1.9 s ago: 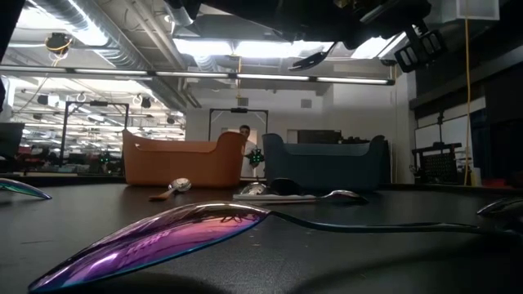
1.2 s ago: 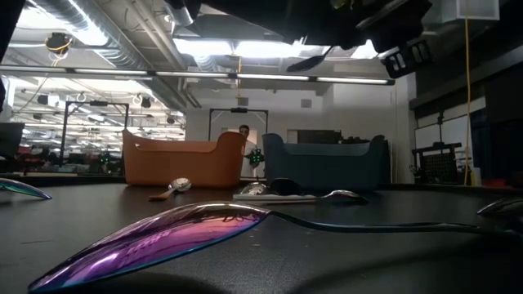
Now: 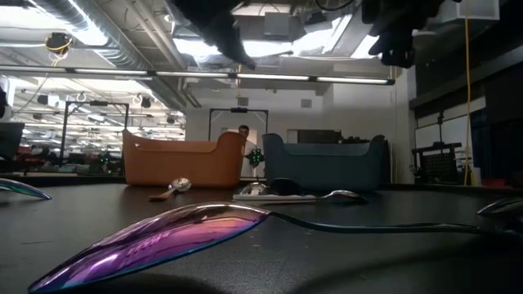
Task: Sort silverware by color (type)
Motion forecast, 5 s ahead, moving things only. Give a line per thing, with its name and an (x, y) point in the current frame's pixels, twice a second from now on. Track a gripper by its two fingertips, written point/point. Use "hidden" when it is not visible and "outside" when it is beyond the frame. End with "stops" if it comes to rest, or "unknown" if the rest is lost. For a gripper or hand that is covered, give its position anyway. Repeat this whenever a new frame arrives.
dark metal spoon: (235, 65) (197, 105) hidden hidden hidden hidden hidden hidden hidden hidden hidden
robot's left gripper: (255, 69)/(255, 69) (212, 111)/(212, 111) (199, 152)/(199, 152) (192, 171)/(192, 171) (192, 171)/(192, 171) (191, 171)/(191, 171) (191, 170)/(192, 171) (195, 154)/(196, 154) (206, 115)/(207, 115) (218, 95)/(218, 93) (215, 83)/(214, 79)
robot's right gripper: (370, 37)/(370, 51) (368, 37)/(367, 51) (367, 40)/(366, 53) (367, 40)/(366, 53) (367, 40)/(366, 53) (367, 40)/(366, 53) (367, 40)/(366, 53) (367, 40)/(366, 53) (356, 30)/(352, 42) (344, 79)/(335, 87) (328, 142)/(321, 145)

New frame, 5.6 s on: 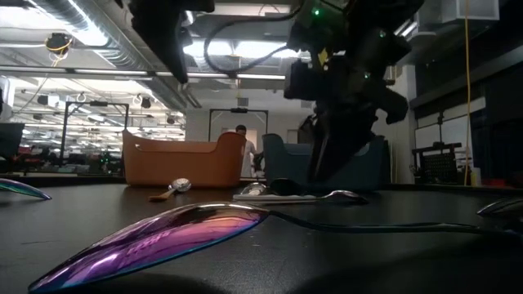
white-handled spoon: (300, 198) (300, 198) (300, 198) (300, 198) (303, 198) (303, 192) (302, 171) hidden hidden hidden hidden
robot's left gripper: (184, 82)/(181, 79) (168, 79)/(163, 75) (154, 74)/(148, 69) (137, 74)/(129, 69) (128, 73)/(120, 67) (122, 55)/(112, 49) (126, 13)/(118, 5) (151, 9)/(148, 4) outside outside outside
robot's right gripper: (318, 179)/(311, 179) (315, 190)/(308, 190) (315, 200)/(309, 199) (315, 203)/(309, 202) (314, 204)/(313, 204) (316, 203)/(315, 203) (308, 156)/(308, 156) outside outside outside outside

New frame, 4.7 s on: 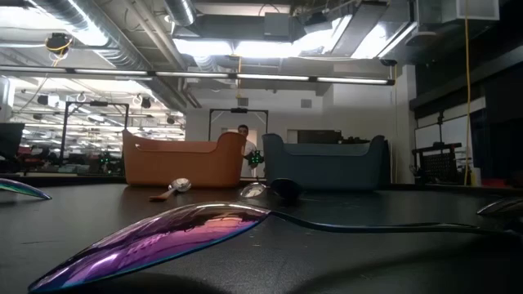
white-handled spoon: hidden hidden hidden hidden hidden hidden hidden hidden (273, 5) (264, 19) (254, 34)
robot's right gripper: outside outside outside outside outside outside outside outside outside outside (292, 20)/(294, 20)

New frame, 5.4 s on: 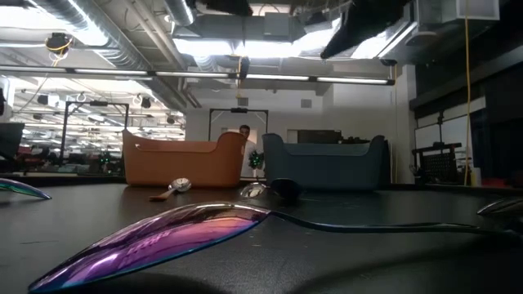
white-handled spoon: (246, 45) (223, 64) (197, 114) (199, 136) hidden hidden hidden hidden hidden hidden hidden
robot's left gripper: (250, 15)/(252, 15) (233, 47)/(234, 47) (209, 104)/(210, 105) (205, 147)/(205, 148) (201, 157)/(201, 159) (203, 160)/(204, 162) stops

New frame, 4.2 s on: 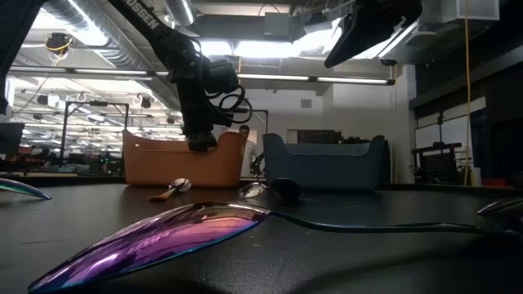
robot's left gripper: (203, 158)/(204, 163) (203, 158)/(204, 162) (207, 148)/(208, 152) (216, 106)/(218, 109) (236, 77)/(241, 73) (271, 92)/(278, 86) (295, 134)/(304, 129) (295, 169)/(304, 168) (294, 179)/(303, 179) (291, 195)/(300, 196) (290, 197)/(295, 198)

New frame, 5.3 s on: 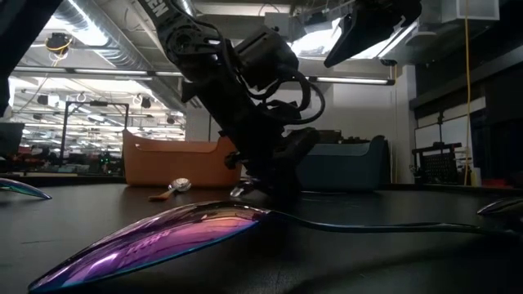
black spoon: (284, 190) (277, 164) (270, 137) (263, 111) (183, 64) (102, 18) hidden hidden hidden hidden hidden
robot's left gripper: (291, 198)/(293, 198) (292, 197)/(293, 197) (294, 173)/(295, 173) (263, 116)/(263, 116) (167, 41)/(167, 40) outside outside outside outside outside outside

